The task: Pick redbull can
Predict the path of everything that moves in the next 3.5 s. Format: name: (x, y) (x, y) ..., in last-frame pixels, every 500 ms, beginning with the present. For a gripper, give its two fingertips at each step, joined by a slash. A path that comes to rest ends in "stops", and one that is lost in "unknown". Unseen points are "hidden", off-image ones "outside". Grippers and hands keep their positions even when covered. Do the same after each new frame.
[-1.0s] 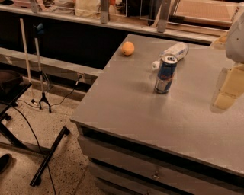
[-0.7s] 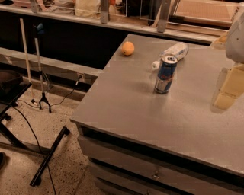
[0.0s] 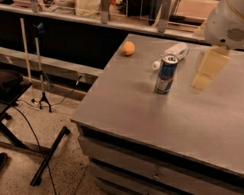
blue and silver Red Bull can: (166, 74) (166, 74) (166, 74) (166, 74) (166, 74) (166, 74) (166, 71) (166, 69)
robot gripper: (195, 91)/(193, 36) (179, 84)/(181, 35) (164, 77)/(169, 34) (161, 83)/(165, 52) (161, 81)/(164, 56) (161, 74)/(165, 62) (162, 69)/(166, 60) (163, 66)/(167, 57)

